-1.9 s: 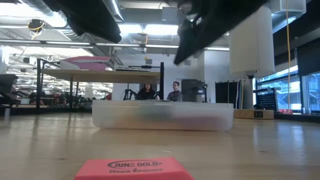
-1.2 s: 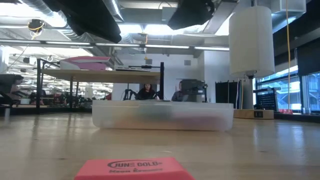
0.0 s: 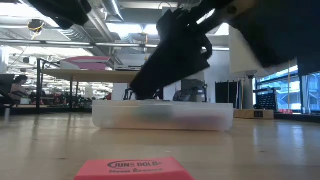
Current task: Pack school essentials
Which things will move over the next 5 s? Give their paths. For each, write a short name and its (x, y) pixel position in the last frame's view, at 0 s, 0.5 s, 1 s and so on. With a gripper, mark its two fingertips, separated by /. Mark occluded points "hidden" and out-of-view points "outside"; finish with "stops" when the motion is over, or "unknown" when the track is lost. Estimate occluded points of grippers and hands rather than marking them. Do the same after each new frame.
robot's left gripper: (87, 25)/(78, 14) (58, 10)/outside (57, 8)/outside (57, 8)/outside (57, 9)/outside (57, 9)/outside (57, 8)/outside (52, 6)/outside (41, 1)/outside stops
robot's right gripper: (236, 63)/(135, 96) outside/(121, 151) outside/(123, 156) outside/(126, 162) outside/(128, 168) outside/(130, 171) outside/(132, 166) (146, 107)/(140, 107) (170, 111)/(154, 113) (177, 103)/(145, 107) (177, 173)/(137, 149)

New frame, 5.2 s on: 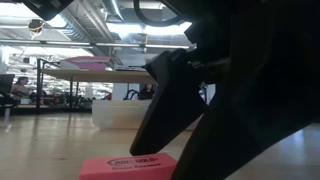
pink eraser: (135, 168) (134, 169) (133, 169) (133, 153) (133, 109) (125, 80) (128, 81) (132, 90) (134, 95) (135, 99) (138, 108)
robot's left gripper: (41, 1)/outside (41, 1)/outside (41, 1)/outside (41, 0)/outside outside outside (70, 13)/outside (104, 46)/(103, 41) (115, 53)/(115, 48) stops
robot's right gripper: outside/(138, 165) outside/(141, 169) (149, 179)/(137, 167) (148, 161)/(135, 152) (143, 110)/(139, 109) (130, 79)/(129, 81) (133, 82)/(133, 84) (136, 91)/(136, 92) (139, 98)/(139, 98) stops

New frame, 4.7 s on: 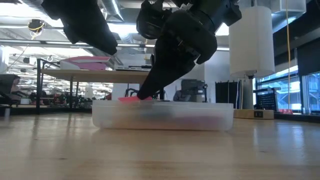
pink eraser: (135, 99) (141, 114) (143, 120) stops
robot's left gripper: (114, 53)/(114, 49) (114, 53)/(114, 49) (114, 53)/(114, 49) (115, 67)/(116, 65) (108, 70)/(109, 70) (110, 72)/(110, 72) (102, 89)/(102, 89) (113, 100)/(113, 100) (115, 104)/(115, 104) (120, 110)/(120, 110) (126, 109)/(126, 109)
robot's right gripper: (140, 99)/(140, 99) (140, 99)/(140, 99) (160, 63)/(160, 66) (185, 54)/(185, 54) (204, 63)/(204, 63) (210, 87)/(210, 87) (206, 99)/(206, 99) (200, 105)/(200, 105) (195, 109)/(195, 109) stops

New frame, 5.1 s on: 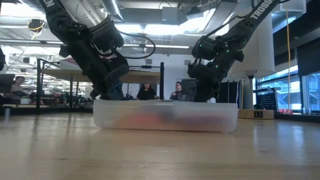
robot's left gripper: (127, 108)/(127, 108) (128, 108)/(128, 108) (128, 108)/(128, 108) (127, 109)/(127, 109) (119, 99)/(119, 99) (97, 88)/(97, 88) (100, 87)/(104, 82) (109, 89)/(114, 83) (102, 60)/(108, 55) (104, 86)/(111, 83) (106, 102)/(113, 99)
robot's right gripper: (193, 107)/(193, 107) (192, 105)/(192, 105) (187, 103)/(187, 103) (205, 118)/(205, 118) (209, 119)/(209, 119) (208, 119)/(208, 119) stops

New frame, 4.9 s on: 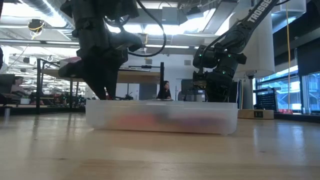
pink eraser: (138, 121) (137, 121) (132, 121) (111, 122) (108, 122) (103, 122) (110, 121) (116, 121) (113, 121) (111, 122) (109, 122)
translucent pencil box with teal lid: (162, 116) (161, 116) (158, 116) (152, 118) (151, 118) (151, 116) (155, 104) (158, 94) (159, 95) stops
robot's left gripper: (106, 99)/(113, 97) (106, 105)/(113, 102) (105, 113)/(110, 111) (107, 112)/(108, 112) (108, 112)/(108, 112) (108, 112)/(108, 112) (109, 112)/(109, 112) (113, 111)/(113, 111) (114, 111)/(120, 110) (116, 107)/(124, 104) (115, 107)/(123, 104)
robot's right gripper: (206, 118)/(206, 118) (205, 118)/(205, 118) (205, 117)/(205, 117) (205, 114)/(205, 115) (216, 122)/(216, 123) (208, 113)/(208, 113) (194, 93)/(193, 93) (185, 77)/(185, 78) (188, 79)/(188, 80) (188, 82)/(188, 83) (188, 84)/(188, 84)

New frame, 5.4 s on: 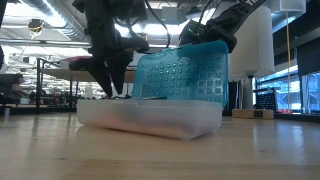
translucent pencil box with teal lid: (160, 96) (160, 96) (160, 96) (158, 98) (157, 99) (157, 94) (155, 95) (151, 101) (148, 107) stops
robot's left gripper: (112, 96)/(120, 94) (106, 83)/(113, 81) (138, 45)/(145, 42) (149, 46)/(155, 43) (152, 56)/(157, 53) (148, 53)/(153, 50) (134, 33)/(138, 30) (123, 18)/(126, 13) (112, 9)/(113, 4) (105, 8)/(105, 2) (104, 9)/(104, 3)
robot's right gripper: (188, 84)/(188, 84) (188, 84)/(188, 84) (188, 84)/(188, 84) (187, 87)/(187, 88) (186, 89)/(186, 90) (180, 73)/(180, 73) (173, 60)/(173, 60) (163, 54)/(162, 55) (145, 61)/(145, 61) (132, 91)/(132, 91) (133, 92)/(133, 92)

